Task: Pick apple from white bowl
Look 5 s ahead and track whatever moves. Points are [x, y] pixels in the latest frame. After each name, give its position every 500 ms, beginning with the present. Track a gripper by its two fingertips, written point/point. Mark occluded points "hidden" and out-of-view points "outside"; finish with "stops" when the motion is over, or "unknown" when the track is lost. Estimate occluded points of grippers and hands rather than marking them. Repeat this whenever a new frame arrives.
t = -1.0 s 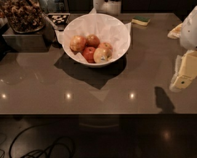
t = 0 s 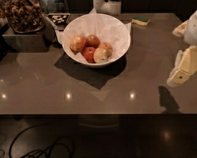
robot gripper: [171, 84]/[174, 33] [157, 77]/[163, 33] [142, 74]/[146, 35] [136, 73]/[139, 36] [121, 69]/[122, 39] [110, 62]/[112, 36] [104, 56]/[105, 32] [101, 55]/[104, 32] [102, 57]/[107, 35] [103, 58]/[108, 39] [102, 59]/[107, 42]

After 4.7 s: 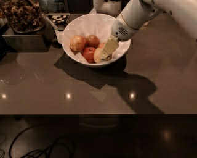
yellowish apple with sticker: [103, 55] [103, 55] [103, 55] [103, 55] [103, 55] [104, 55] [104, 55] [103, 55] [102, 54] [100, 52] [98, 46]
red-yellow mottled apple: [78, 44] [78, 44] [78, 44] [78, 44] [78, 44] [78, 43] [78, 43] [77, 43] [77, 43] [78, 44] [80, 47]
deep red apple: [90, 55] [90, 55] [90, 55] [90, 55] [90, 55] [90, 55] [90, 54] [89, 54] [89, 54] [90, 55] [94, 56]
robot gripper: [103, 58]/[108, 40] [101, 60]/[107, 43] [100, 61]/[107, 44] [100, 61]/[107, 44] [100, 62]/[106, 45] [100, 62]/[106, 46] [100, 62]/[106, 47] [100, 62]/[106, 47] [100, 60]/[105, 46] [101, 56]/[103, 43] [102, 50]/[100, 38]

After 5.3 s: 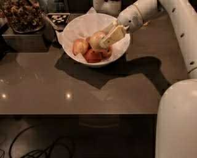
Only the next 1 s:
yellowish apple with sticker: [100, 41] [100, 37] [102, 38]
robot gripper: [103, 45]/[101, 33] [103, 41]/[102, 29] [105, 41]/[103, 29]

